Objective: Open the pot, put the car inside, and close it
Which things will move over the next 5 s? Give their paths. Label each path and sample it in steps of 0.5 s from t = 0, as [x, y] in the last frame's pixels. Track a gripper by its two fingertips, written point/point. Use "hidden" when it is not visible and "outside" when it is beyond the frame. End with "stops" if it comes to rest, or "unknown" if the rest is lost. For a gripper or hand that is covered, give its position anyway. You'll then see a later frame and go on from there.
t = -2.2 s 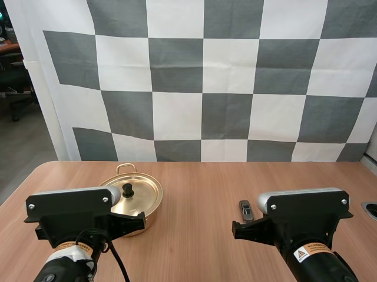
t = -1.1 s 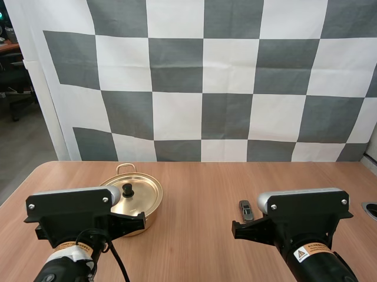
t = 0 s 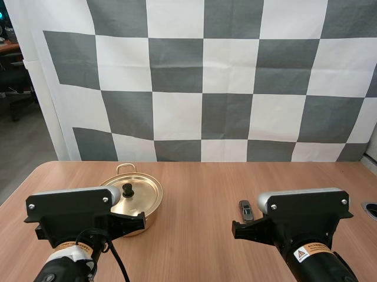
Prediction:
robot's left gripper: [107, 200]/[107, 200] [107, 199]/[107, 199] [100, 155]/[100, 155] [73, 60]/[73, 60] [80, 41]/[80, 41] [102, 87]/[102, 87] [106, 202]/[106, 202] [108, 178]/[113, 180] [100, 164]/[129, 176] [113, 158]/[143, 165] [117, 181]/[144, 188]
robot's right gripper: [265, 201]/[265, 201] [264, 199]/[264, 199] [286, 161]/[286, 161] [307, 83]/[307, 83] [284, 66]/[284, 66] [271, 106]/[271, 106] [268, 146]/[268, 146] stops

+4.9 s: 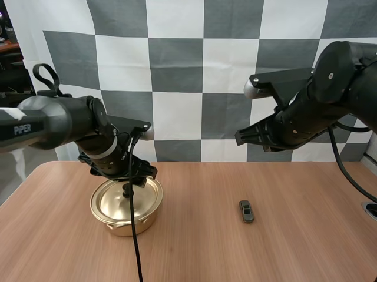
gold pot lid with black knob: [126, 198] [127, 198] [127, 197] [125, 186] [124, 140] [122, 115] [119, 112] stops
robot's left gripper: [117, 177]/[144, 184] [118, 189]/[144, 196] [120, 189]/[141, 195] [125, 189]/[135, 191] [117, 125]/[129, 128] [109, 99]/[125, 104] stops
robot's right gripper: [267, 146]/[268, 146] [267, 146]/[268, 146] [267, 146]/[268, 146] [267, 146]/[268, 146] [269, 143]/[269, 143] [261, 189]/[261, 189] [251, 198]/[265, 195] [238, 186]/[265, 178] [238, 207]/[263, 199] [237, 218]/[260, 209] [236, 225]/[258, 215]

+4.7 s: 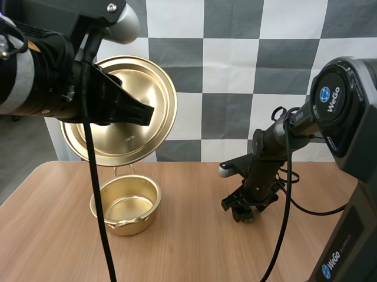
gold pot lid with black knob: [118, 111] [118, 111] [114, 109] [82, 104] [37, 100] [21, 98] [21, 99] [22, 99] [22, 99] [21, 99] [18, 100]
dark gray toy car: [246, 211] [244, 212] [236, 182] [201, 166] [158, 172] [138, 186] [132, 195] [129, 197] [126, 200] [125, 203] [126, 207]
robot's left gripper: [109, 100]/[126, 105] [109, 100]/[126, 105] [109, 99]/[126, 105] [75, 93]/[97, 101] [19, 92]/[47, 102] [2, 93]/[33, 103] stops
robot's right gripper: [236, 218]/[260, 209] [238, 226]/[256, 218] [243, 221]/[253, 216] [199, 160]/[208, 155] [147, 185]/[155, 180] [134, 179]/[141, 175] [119, 202]/[126, 197] [121, 205]/[128, 199] [121, 205]/[128, 199] [118, 205]/[128, 199] [114, 205]/[131, 194]

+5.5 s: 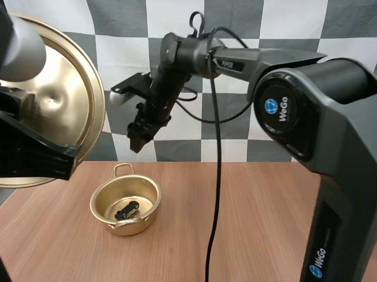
gold pot lid with black knob: [15, 100] [67, 155] [104, 169] [115, 175] [122, 185] [123, 187] [123, 193] [123, 196] [122, 197] [121, 199] [121, 200]
robot's left gripper: outside/[26, 104] [74, 156]/[91, 161] [99, 149]/[111, 154] [113, 171]/[123, 176] [121, 176]/[131, 181] [121, 177]/[131, 182] [122, 184]/[132, 189] [122, 186]/[132, 190] [119, 186]/[129, 191] [117, 186]/[132, 193] [109, 182]/[133, 196]
robot's right gripper: [134, 150]/[150, 135] [216, 94]/[238, 81] [252, 48]/[284, 41] [255, 25]/[295, 11] [256, 25]/[297, 12] [256, 25]/[297, 12] [258, 27]/[298, 13] [256, 25]/[296, 12] stops

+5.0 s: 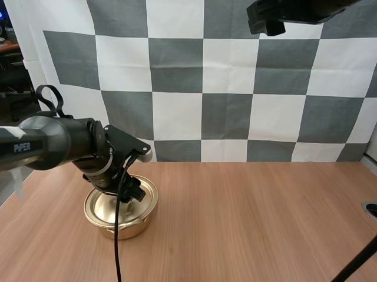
robot's left gripper: [109, 182]/[133, 196] [106, 171]/[130, 187] [91, 110]/[102, 116] [82, 75]/[82, 75] [80, 96]/[80, 96] [97, 145]/[97, 145] [113, 197]/[113, 197] stops
robot's right gripper: [255, 24]/[295, 11] [255, 24]/[295, 11] [256, 23]/[297, 12] [264, 20]/[293, 16] [285, 22]/[286, 22] [309, 41]/[310, 41] [274, 117]/[274, 117] [273, 146]/[273, 146] [270, 168]/[270, 168] [274, 179]/[274, 179] [267, 201]/[267, 201]

